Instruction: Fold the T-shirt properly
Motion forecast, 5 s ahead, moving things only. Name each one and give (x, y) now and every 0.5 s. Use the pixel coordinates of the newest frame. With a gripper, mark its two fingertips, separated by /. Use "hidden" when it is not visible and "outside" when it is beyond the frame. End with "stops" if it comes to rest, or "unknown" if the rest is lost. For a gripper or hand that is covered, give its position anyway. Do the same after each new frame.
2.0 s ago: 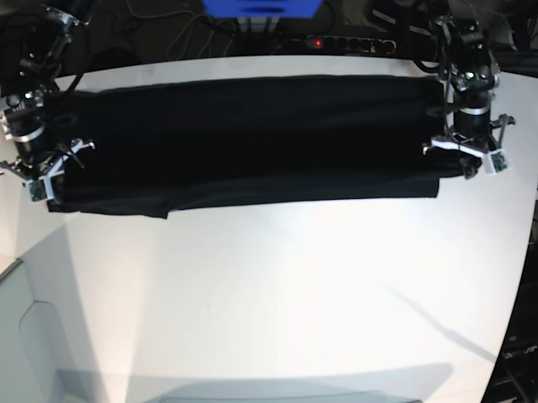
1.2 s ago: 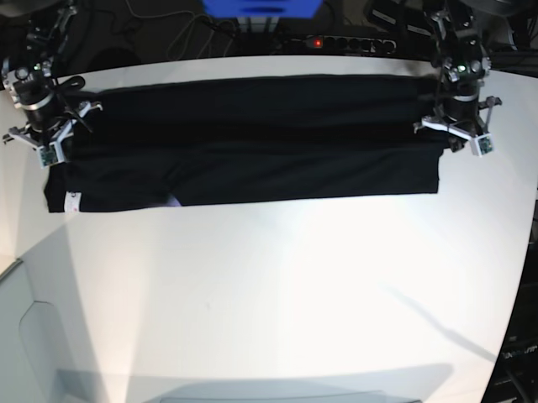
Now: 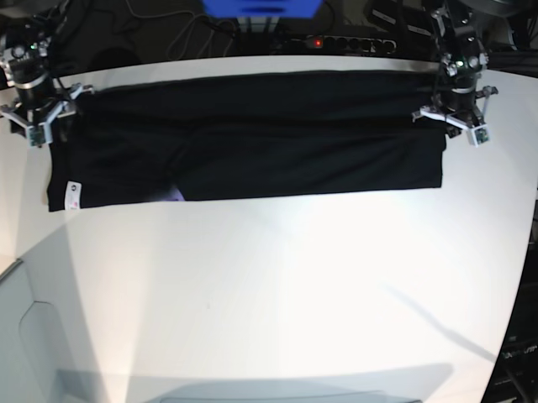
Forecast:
robot's left gripper: (452, 135)/(452, 136) (451, 133)/(441, 136) (456, 129)/(437, 134) (458, 124)/(431, 131) (447, 123)/(423, 129) (436, 127)/(434, 128) (437, 146)/(435, 146) (451, 132)/(435, 136) (450, 118)/(423, 127) (445, 121)/(429, 128) (437, 126)/(433, 127)
robot's right gripper: (69, 137)/(47, 144) (99, 150)/(76, 156) (87, 134)/(66, 138) (88, 134)/(67, 139) (88, 134)/(67, 139) (87, 140)/(66, 145) (85, 164)/(61, 167) (89, 163)/(65, 166) (89, 163)/(65, 166) (95, 163)/(71, 167) (99, 156)/(76, 160)

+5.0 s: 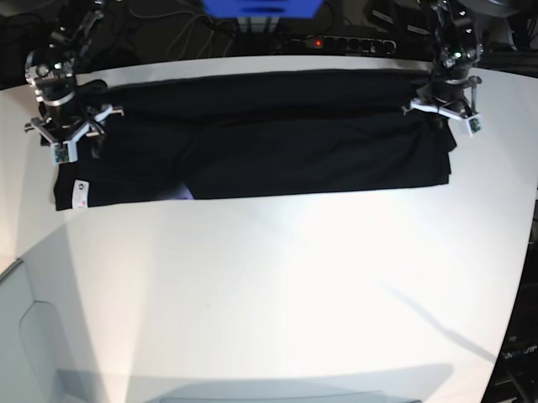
black T-shirt: (250, 136) (254, 141) (217, 142) (202, 143) (192, 144) (188, 144) stops
robot's left gripper: (437, 126)/(433, 127) (439, 145)/(435, 147) (332, 152)/(328, 152) (250, 157)/(246, 155) (214, 149)/(210, 146) (198, 151)/(194, 149) (202, 171)/(171, 148) (264, 167)/(232, 149) (387, 195)/(353, 191) (403, 188)/(370, 187) (403, 186)/(370, 186)
robot's right gripper: (99, 156)/(76, 160) (108, 148)/(86, 150) (109, 148)/(88, 151) (110, 148)/(89, 151) (110, 149)/(89, 151) (110, 148)/(89, 151) (110, 149)/(89, 152) (101, 170)/(78, 173) (89, 178)/(59, 179) (80, 166)/(55, 163) (81, 165)/(61, 163)

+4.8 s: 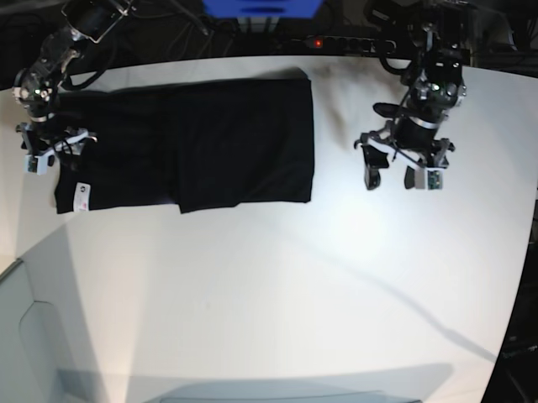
black T-shirt: (187, 144) (184, 144) (185, 149) (205, 149) (266, 148) (271, 147) (277, 146) (283, 145) (295, 146) stops
robot's left gripper: (403, 187)/(370, 186) (403, 183)/(369, 182) (397, 169)/(365, 169) (364, 171)/(332, 172) (358, 168)/(328, 169) (366, 162)/(335, 164) (404, 137)/(381, 140) (366, 153)/(365, 153) (370, 156)/(370, 156) (400, 148)/(400, 148) (455, 141)/(455, 141)
robot's right gripper: (83, 165)/(58, 162) (75, 165)/(71, 165) (70, 189)/(66, 189) (166, 185)/(162, 187) (294, 157)/(290, 160) (323, 147)/(320, 152) (321, 154)/(318, 158) (337, 144)/(334, 148) (362, 147)/(360, 151) (351, 144)/(349, 148) (361, 139)/(347, 163)

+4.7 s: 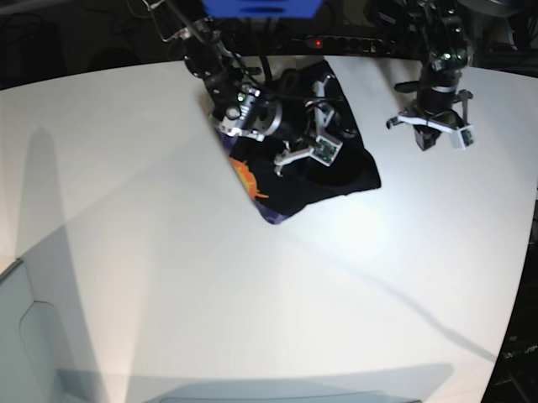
robot's left gripper: (422, 147)/(422, 147) (462, 143)/(461, 143) (462, 148)/(462, 148) (479, 151)/(478, 151) (476, 133)/(476, 133) (426, 109)/(413, 121) (378, 116)/(364, 126) (363, 113)/(345, 122) (365, 116)/(346, 124) (350, 123)/(333, 131) (342, 126)/(338, 128)
robot's right gripper: (351, 133)/(344, 146) (353, 154)/(337, 180) (303, 147)/(286, 168) (337, 81)/(329, 108) (271, 161)/(251, 182) (262, 159)/(242, 179) (248, 162)/(229, 180) (240, 164)/(220, 182) (240, 165)/(220, 182) (240, 169)/(220, 186) (240, 172)/(220, 190)

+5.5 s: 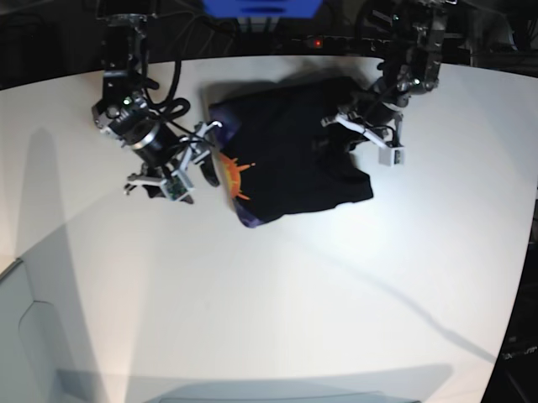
black T-shirt: (290, 150) (243, 165) (202, 174) (182, 160) (186, 156) stops
robot's left gripper: (339, 150)/(334, 150) (299, 198)/(294, 196) (222, 204)/(220, 199) (194, 200)/(194, 194) (194, 226)/(197, 196) (241, 301)/(233, 268) (448, 250)/(421, 236) (462, 191)/(435, 182) (447, 158)/(419, 149) (446, 152)/(418, 144) (442, 141)/(413, 132)
robot's right gripper: (217, 183)/(196, 198) (141, 198)/(117, 206) (97, 184)/(74, 186) (90, 183)/(67, 184) (90, 188)/(67, 189) (91, 190)/(67, 190) (102, 176)/(77, 176) (116, 170)/(104, 171) (127, 170)/(119, 171) (133, 165)/(125, 167) (132, 165)/(125, 167)

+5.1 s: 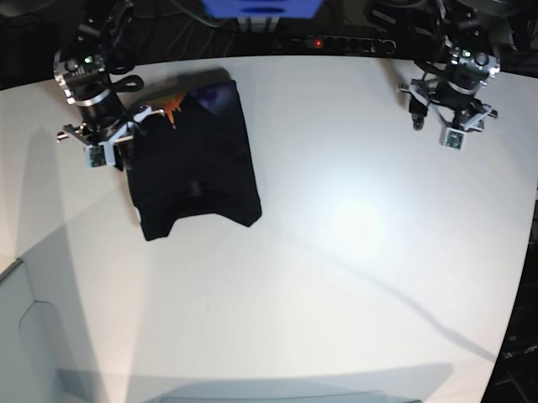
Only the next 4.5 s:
robot's left gripper: (447, 134)/(418, 126) (464, 126)/(435, 121) (461, 108)/(435, 103) (462, 51)/(462, 51) (426, 4)/(426, 4) outside (363, 2)/(363, 2) (349, 13)/(349, 13) (344, 22)/(344, 22) (338, 29)/(338, 29)
robot's right gripper: (132, 166)/(124, 168) (139, 156)/(132, 158) (127, 153)/(120, 155) (91, 121)/(83, 122) (75, 52)/(68, 53) (98, 26)/(92, 25) (136, 15)/(131, 15) (168, 11)/(163, 11) (181, 18)/(179, 18) (174, 23)/(173, 23)

